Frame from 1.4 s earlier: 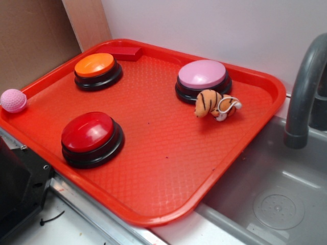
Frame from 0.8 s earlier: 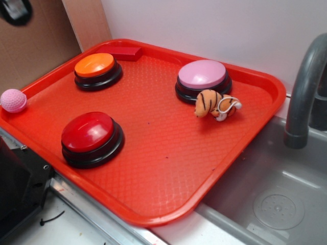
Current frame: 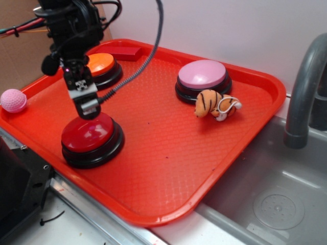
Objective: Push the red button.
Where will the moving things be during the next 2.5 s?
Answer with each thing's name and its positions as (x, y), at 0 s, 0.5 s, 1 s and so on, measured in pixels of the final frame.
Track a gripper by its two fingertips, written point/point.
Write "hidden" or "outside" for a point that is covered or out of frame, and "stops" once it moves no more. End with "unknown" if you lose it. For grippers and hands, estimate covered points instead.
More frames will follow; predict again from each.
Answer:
robot's right gripper: (88, 87)/(99, 112) (97, 115)/(106, 142) (107, 118)/(116, 144) (86, 109)/(96, 134) (75, 95)/(86, 120) (63, 81)/(77, 104)

